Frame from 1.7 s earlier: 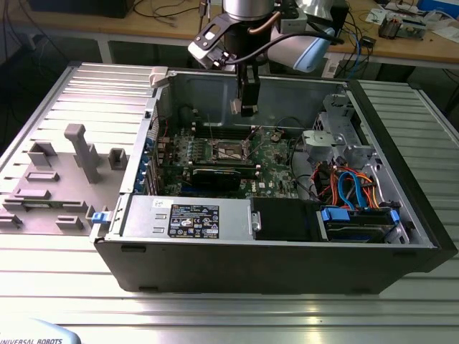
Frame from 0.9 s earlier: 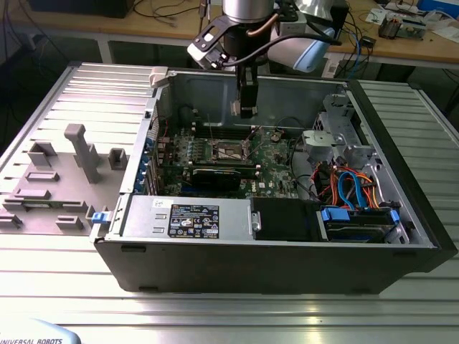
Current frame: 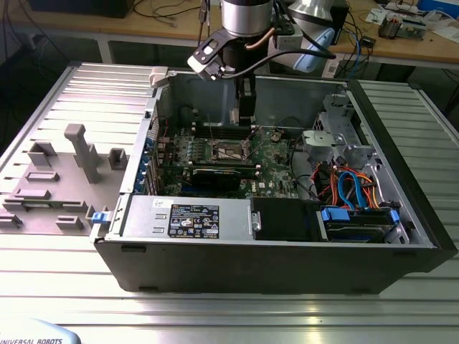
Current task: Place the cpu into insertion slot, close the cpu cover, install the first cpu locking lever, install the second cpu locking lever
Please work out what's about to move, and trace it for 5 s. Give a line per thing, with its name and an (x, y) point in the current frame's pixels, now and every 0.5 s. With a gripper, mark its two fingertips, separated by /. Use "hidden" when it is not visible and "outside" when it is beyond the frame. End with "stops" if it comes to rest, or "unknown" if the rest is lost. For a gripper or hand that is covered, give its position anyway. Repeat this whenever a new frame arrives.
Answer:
silver CPU chip: (242, 116) (242, 118) (242, 118) (242, 119) (239, 123) (237, 127) (236, 131) (234, 135) (232, 140) (231, 144) (230, 145)
gripper: (244, 125)/(242, 111) (243, 127)/(242, 113) (243, 127)/(242, 113) (243, 128)/(242, 114) (240, 131)/(239, 117) (238, 135)/(236, 120) (237, 139)/(235, 125) (236, 140)/(235, 126) (234, 150)/(233, 136) (233, 152)/(232, 138) (231, 155)/(230, 141)

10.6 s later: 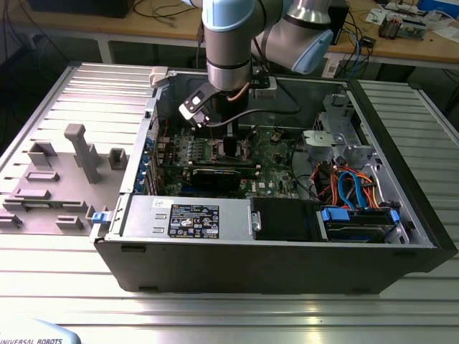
gripper: (230, 157)/(230, 141) (230, 154)/(230, 139) (230, 150)/(229, 142) (230, 149)/(229, 143) (229, 145)/(229, 145) (229, 145)/(229, 145) (229, 145)/(229, 145) (230, 145)/(230, 145) (230, 144)/(230, 144) (230, 142)/(230, 142) (230, 138)/(230, 138)

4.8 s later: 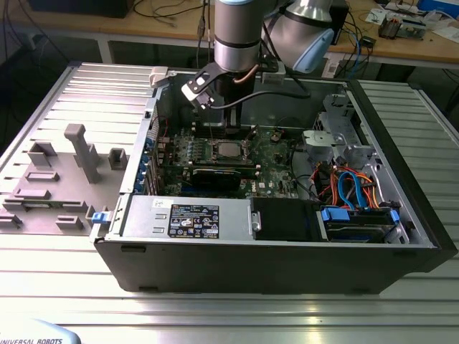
gripper: (230, 139)/(230, 139) (231, 136)/(231, 136) (231, 133)/(231, 133) (231, 131)/(231, 131) (231, 129)/(231, 129) (231, 127)/(231, 127) (232, 126)/(232, 126) (232, 126)/(232, 126) (234, 126)/(234, 126) (237, 126)/(237, 126) (238, 124)/(238, 124)

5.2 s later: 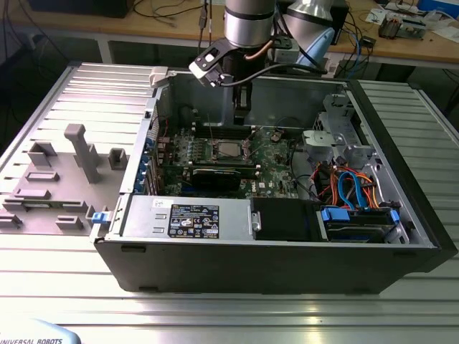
gripper: (238, 124)/(238, 124) (243, 124)/(243, 124) (244, 124)/(244, 124) (248, 124)/(248, 124) (251, 124)/(251, 124) (252, 125)/(252, 124) (253, 125)/(253, 124) (253, 125)/(253, 124) (257, 125)/(257, 125) (263, 126)/(263, 126) (272, 129)/(272, 129)

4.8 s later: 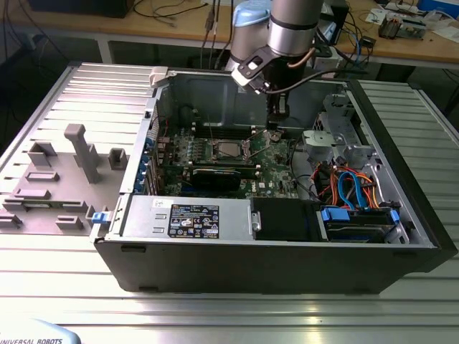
gripper: (268, 127)/(268, 127) (276, 131)/(276, 131) (279, 135)/(279, 135) (278, 140)/(278, 140) (275, 141)/(275, 140) (273, 141)/(273, 140) stops

